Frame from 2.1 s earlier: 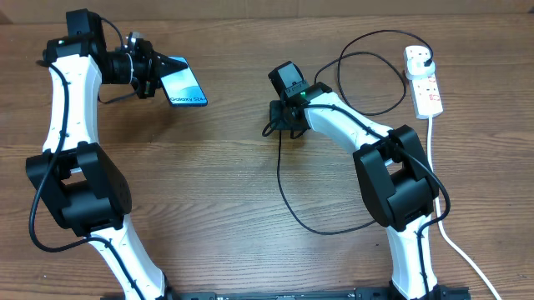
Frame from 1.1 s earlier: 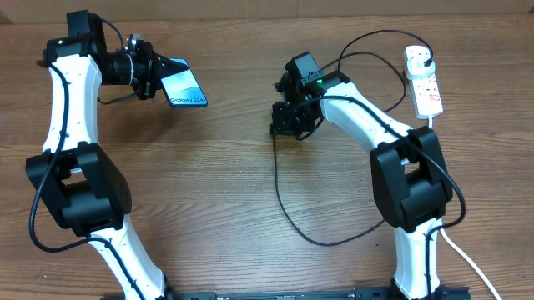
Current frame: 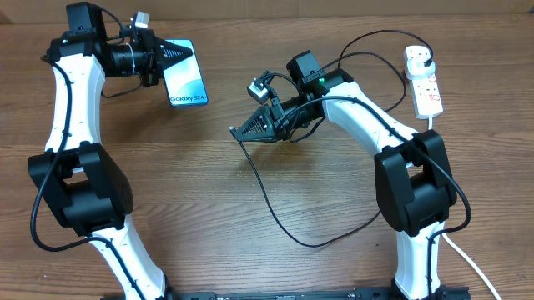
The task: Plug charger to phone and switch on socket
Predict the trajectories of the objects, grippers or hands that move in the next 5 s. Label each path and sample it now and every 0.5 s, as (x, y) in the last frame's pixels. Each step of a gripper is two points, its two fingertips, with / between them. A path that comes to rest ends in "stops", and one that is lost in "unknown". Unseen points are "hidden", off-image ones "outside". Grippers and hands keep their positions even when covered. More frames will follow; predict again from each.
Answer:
Galaxy smartphone with blue screen: (184, 73) (195, 68) (202, 63) (202, 57) stops
black charger cable: (314, 246) (310, 238) (309, 230) (309, 223) (309, 222) stops
robot's left gripper: (189, 55)/(189, 55) (201, 49)/(201, 49) (207, 45)/(207, 45) (205, 40)/(205, 40) stops
robot's right gripper: (238, 139)/(238, 139) (231, 127)/(231, 127) (222, 118)/(222, 118) (217, 107)/(217, 107) (220, 101)/(220, 101) (220, 100)/(220, 100) (219, 99)/(219, 99) (219, 99)/(219, 99) (223, 95)/(223, 95) stops

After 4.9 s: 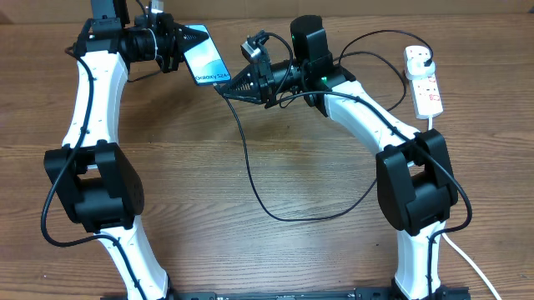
robot's left gripper: (206, 39)/(206, 39) (205, 39)/(205, 39) (204, 39)/(204, 39) (201, 39)/(202, 39) (201, 39)/(201, 39) (200, 39)/(200, 38) (194, 38)/(194, 38) stops

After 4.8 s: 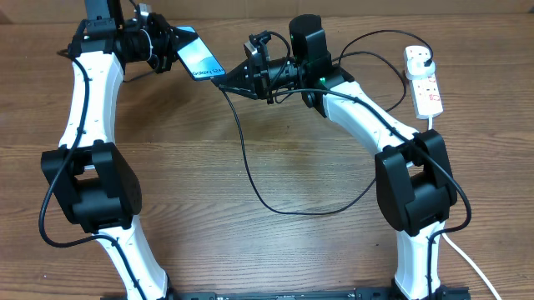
Galaxy smartphone with blue screen: (199, 53) (199, 53) (199, 53) (199, 53) (199, 52) (198, 53) (197, 54) (196, 55) (191, 62) (182, 69) (179, 71)
black charger cable: (310, 214) (310, 214) (310, 214) (310, 215) (310, 215) (311, 214) (312, 214) (313, 214) (318, 229) (323, 233) (324, 235)
robot's left gripper: (195, 39)/(195, 39) (195, 39)/(195, 39) (195, 39)/(195, 39) (196, 39)/(197, 38) (197, 38)/(197, 38) (197, 38)/(197, 38) (193, 41)/(193, 41) (193, 41)/(193, 41) (191, 46)/(191, 46) (177, 56)/(177, 56) (176, 56)/(176, 56)
robot's right gripper: (220, 85)/(220, 85) (220, 85)/(220, 85) (220, 85)/(220, 85) (220, 87)/(220, 87) (220, 85)/(220, 85) (220, 85)/(220, 85) (220, 83)/(220, 83) (220, 82)/(220, 82) (235, 112)/(235, 112) (273, 112)/(273, 112) (273, 122)/(281, 122)

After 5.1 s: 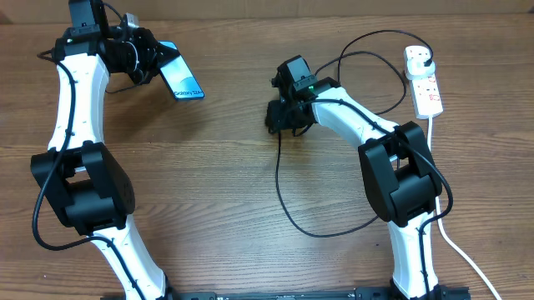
Galaxy smartphone with blue screen: (179, 71) (179, 73) (180, 76) (183, 77) (188, 76) (192, 64) (192, 47) (201, 35) (202, 31) (202, 29) (201, 27)
black charger cable: (324, 236) (324, 236) (323, 235) (321, 234) (324, 234) (332, 228) (332, 221) (335, 211) (335, 207) (335, 205) (335, 203)
robot's left gripper: (176, 56)/(176, 56) (176, 58)/(176, 58) (177, 62)/(177, 62) (185, 62)/(185, 62) (188, 61)/(188, 61) (196, 44)/(196, 44) (194, 25)/(195, 25) (203, 12)/(203, 12) (203, 12)/(203, 12) (203, 5)/(203, 5) (204, 5)/(204, 5)
robot's right gripper: (270, 123)/(283, 121) (273, 130)/(288, 131) (263, 129)/(272, 131) (262, 127)/(267, 128) (271, 130)/(271, 130) (258, 112)/(258, 112) (230, 121)/(230, 121) (220, 95)/(220, 95) (217, 87)/(217, 87) (223, 82)/(223, 82) (223, 80)/(223, 80)

